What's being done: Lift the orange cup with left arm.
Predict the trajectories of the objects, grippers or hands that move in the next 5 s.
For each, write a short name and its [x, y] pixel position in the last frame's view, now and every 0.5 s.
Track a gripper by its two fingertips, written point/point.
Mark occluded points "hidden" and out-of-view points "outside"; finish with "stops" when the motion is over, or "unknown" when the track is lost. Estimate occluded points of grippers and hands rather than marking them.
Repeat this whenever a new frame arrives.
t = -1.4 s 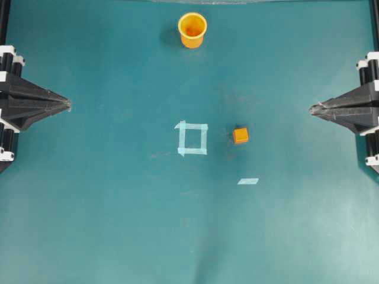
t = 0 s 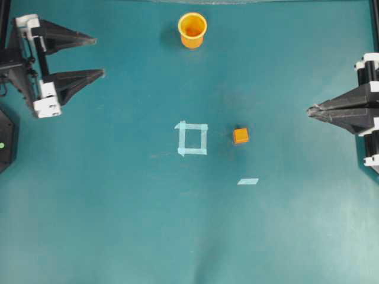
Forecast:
orange cup: [192, 30] [192, 30] [192, 30] [192, 30] [192, 30] [192, 30] [192, 30] [193, 29] [195, 27] [196, 27] [194, 21]
robot's left gripper: [92, 36]/[102, 74] [134, 27]/[149, 62] [147, 30]/[163, 59] [167, 28]/[183, 56] [174, 24]/[191, 49] [181, 26]/[199, 49] [184, 23]/[203, 45] [188, 22]/[208, 44] [193, 22]/[211, 43] [195, 24]/[210, 42] [193, 17]/[209, 36]
robot's right gripper: [315, 121]/[314, 107] [314, 121]/[313, 107] [313, 122]/[311, 108] [312, 123]/[311, 108] [311, 123]/[309, 109] [308, 124]/[307, 110] [308, 124]/[306, 110] [307, 125]/[306, 111] [307, 127]/[306, 113] stops

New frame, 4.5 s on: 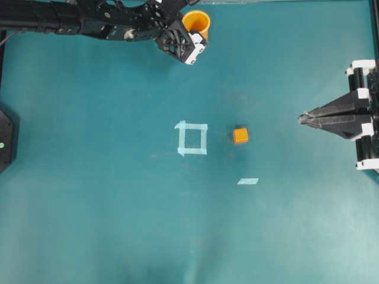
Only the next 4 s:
orange cup: [196, 27] [194, 21] [194, 14] [198, 6] [201, 2] [201, 0] hidden hidden hidden
robot's left gripper: [195, 24]/[210, 42] [193, 18]/[208, 36] [193, 7]/[209, 28] outside/[211, 22] outside/[214, 7] outside/[212, 5] outside/[210, 2] stops

